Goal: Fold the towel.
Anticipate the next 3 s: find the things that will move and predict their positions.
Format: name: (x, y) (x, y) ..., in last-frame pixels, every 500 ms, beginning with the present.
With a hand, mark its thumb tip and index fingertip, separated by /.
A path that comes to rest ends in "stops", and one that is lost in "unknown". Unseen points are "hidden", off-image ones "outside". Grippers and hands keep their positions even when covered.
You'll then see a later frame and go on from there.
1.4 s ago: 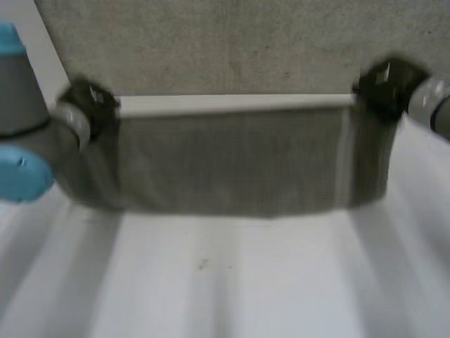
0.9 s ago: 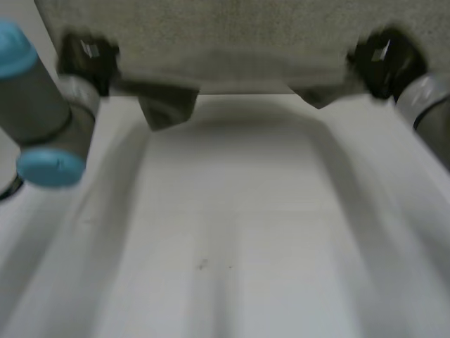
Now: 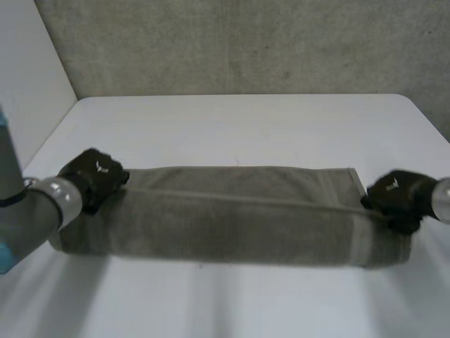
gray towel: (232, 218) (236, 196) (238, 199) (243, 200) (242, 204) (241, 209) (246, 208)
left robot hand: (120, 192)/(127, 175) (140, 159)/(153, 144) (134, 188)/(163, 136) (148, 145)/(157, 70) (155, 152)/(163, 78) (162, 159)/(169, 86) (180, 205)/(199, 140)
right robot hand: (379, 214)/(364, 201) (345, 161)/(332, 144) (374, 215)/(346, 167) (404, 201)/(391, 180) (352, 210)/(331, 175) (301, 218)/(271, 170) (309, 213)/(289, 176)

